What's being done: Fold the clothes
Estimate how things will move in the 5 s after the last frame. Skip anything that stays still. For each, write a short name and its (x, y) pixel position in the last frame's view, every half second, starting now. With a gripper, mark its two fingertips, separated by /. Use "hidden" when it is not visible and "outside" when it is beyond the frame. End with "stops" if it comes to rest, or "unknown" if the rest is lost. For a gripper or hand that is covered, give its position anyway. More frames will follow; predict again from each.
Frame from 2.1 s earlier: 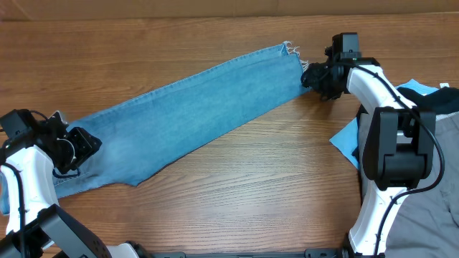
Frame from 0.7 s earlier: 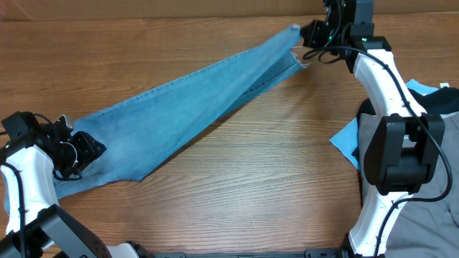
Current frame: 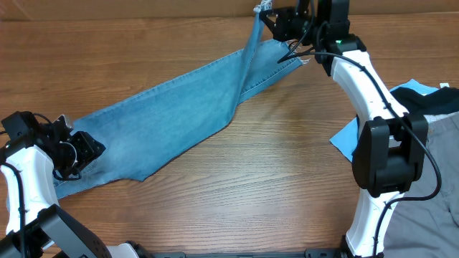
blue jeans: (155, 123) (155, 123) (158, 123) (158, 123) (158, 123) (158, 123) (158, 123) (158, 123) (160, 126) (168, 134) (176, 138)
robot's left gripper: (93, 156)/(104, 147) (92, 156)/(103, 147) (83, 162)/(97, 150) (80, 164)/(95, 151) (79, 165)/(94, 151) (44, 169)/(57, 150) (67, 161)/(82, 144) (80, 155)/(96, 140) (81, 156)/(97, 141) (80, 155)/(96, 140) (78, 153)/(95, 138)
robot's right gripper: (263, 16)/(264, 16) (295, 40)/(296, 40) (292, 62)/(299, 64) (298, 45)/(316, 49) (302, 61)/(320, 66) (288, 58)/(307, 63) (301, 50)/(323, 54) (281, 63)/(300, 65) (289, 71)/(289, 71) (323, 100)/(331, 104) (329, 77)/(345, 83)

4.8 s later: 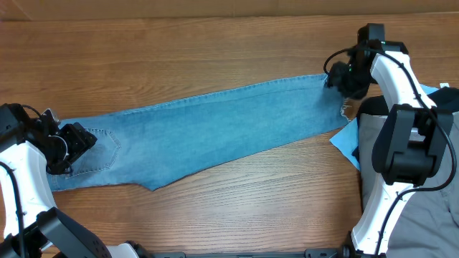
blue jeans: (176, 138) (176, 138) (176, 138) (182, 136) (182, 133) (191, 125) (182, 133) (176, 138) (176, 138) (189, 130) (247, 105)
robot's left gripper: (79, 153)/(95, 138) (78, 153)/(96, 138) (79, 154)/(96, 139) (68, 160)/(84, 143) (44, 177)/(57, 157) (54, 184)/(66, 166) (55, 186)/(67, 167) (55, 186)/(68, 166) (56, 185)/(67, 168) (32, 157)/(46, 138) (26, 145)/(41, 125)
robot's right gripper: (326, 84)/(343, 92) (332, 85)/(343, 89) (334, 90)/(335, 91) (340, 68)/(340, 68) (319, 48)/(319, 48) outside (312, 56)/(312, 56) (321, 67)/(340, 71) (325, 84)/(339, 88) (335, 74)/(335, 74) (352, 19)/(352, 19)

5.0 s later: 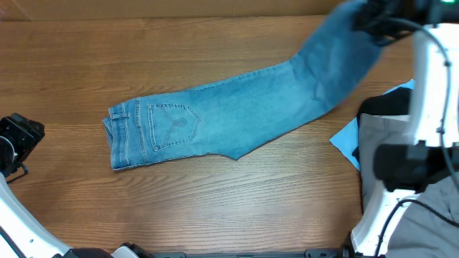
blue jeans: (247, 105) (201, 116) (197, 119) (197, 119) (197, 119) (197, 119) (190, 121) (186, 122) (186, 123) (186, 123) (179, 121)
robot's left gripper: (26, 145)/(41, 125) (21, 140)/(40, 119) (22, 141)/(40, 120) (31, 141)/(57, 116) (107, 147)/(129, 131) (117, 151)/(140, 136) (110, 152)/(135, 136) (101, 152)/(126, 137) (79, 148)/(109, 133) (95, 148)/(119, 135) (116, 139)/(118, 138)
robot's right gripper: (352, 19)/(352, 19) (184, 62)/(184, 62) (119, 102)/(127, 99) (172, 91)/(188, 87) (243, 40)/(262, 41) (247, 47)/(266, 47) (248, 49)/(267, 49) (250, 49)/(269, 48) (250, 49)/(269, 49) (251, 53)/(271, 52) (252, 54)/(271, 54)

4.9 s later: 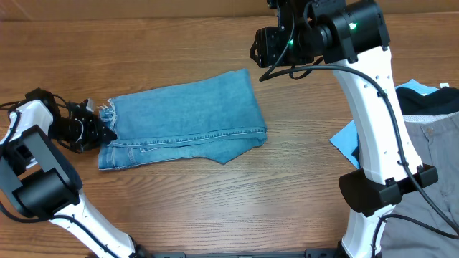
blue jeans: (186, 123) (153, 117) (137, 112) (155, 118) stops
robot's left gripper: (111, 141)/(117, 137) (85, 126)/(86, 126) (99, 90)/(100, 90) (150, 97)/(185, 97) (91, 89)/(122, 77) (132, 108)/(135, 107) (128, 116)/(137, 111) (104, 112)/(126, 102) (128, 120)/(132, 117) (108, 122)/(130, 111) (126, 124)/(143, 117)
robot's right gripper: (252, 55)/(271, 54) (253, 52)/(272, 51) (260, 49)/(280, 49) (280, 48)/(301, 50) (261, 55)/(275, 54) (188, 123)/(190, 122) (211, 140)/(212, 140) (199, 113)/(201, 112) (186, 116)/(189, 116) (192, 136)/(194, 135) (191, 136)/(193, 136)

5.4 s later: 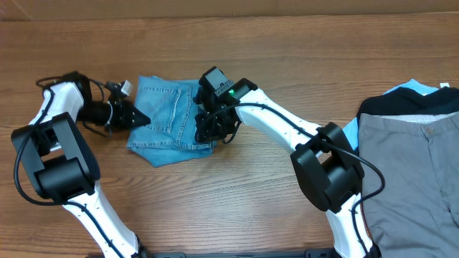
blue jeans: (172, 122) (136, 100) (100, 78) (95, 75) (88, 70) stops
robot's left gripper: (148, 121)/(149, 121) (77, 69)/(84, 65) (47, 96)/(73, 77) (112, 105)/(112, 105) (80, 103)/(85, 99) (50, 55)/(77, 43) (86, 53)/(144, 59) (109, 97)/(162, 103) (123, 90)/(172, 95) (132, 88)/(178, 93) (133, 88)/(179, 92)
robot's right gripper: (201, 140)/(202, 139) (218, 106)/(220, 106) (221, 110)/(222, 110) (220, 108)/(221, 108) (220, 109)/(222, 109) (241, 81)/(243, 81) (378, 78)/(437, 73) (396, 149)/(455, 143) (396, 135)/(455, 138) (389, 82)/(438, 93) (345, 136)/(382, 141)

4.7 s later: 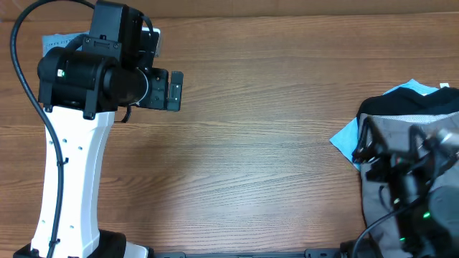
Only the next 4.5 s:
robot's left gripper: (133, 88)/(178, 92) (133, 88)/(179, 92) (133, 88)/(179, 92) (133, 88)/(179, 92) (98, 61)/(155, 66) (103, 123)/(151, 125) (116, 144)/(158, 145) (127, 152)/(165, 152) stops
robot's right gripper: (363, 121)/(406, 128) (335, 141)/(369, 144) (332, 142)/(365, 146) stops

